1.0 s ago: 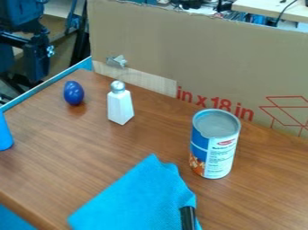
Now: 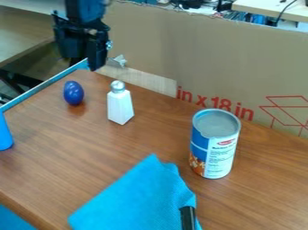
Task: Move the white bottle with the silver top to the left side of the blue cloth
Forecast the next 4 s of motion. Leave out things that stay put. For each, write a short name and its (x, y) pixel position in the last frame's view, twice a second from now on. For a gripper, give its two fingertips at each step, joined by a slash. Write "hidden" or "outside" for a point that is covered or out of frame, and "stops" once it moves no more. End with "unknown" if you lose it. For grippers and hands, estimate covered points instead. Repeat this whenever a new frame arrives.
white bottle with silver top: (120, 104) (120, 104) (120, 104) (120, 104) (120, 105) (101, 90) (70, 130) (55, 169) (58, 183)
black robot gripper: (69, 58)/(96, 69) (86, 75)/(110, 84) (96, 83)/(119, 93) (102, 91)/(122, 101) (106, 95)/(121, 102) (83, 77)/(101, 84) (51, 116)/(70, 126) (35, 153)/(54, 166) (38, 168)/(55, 183)

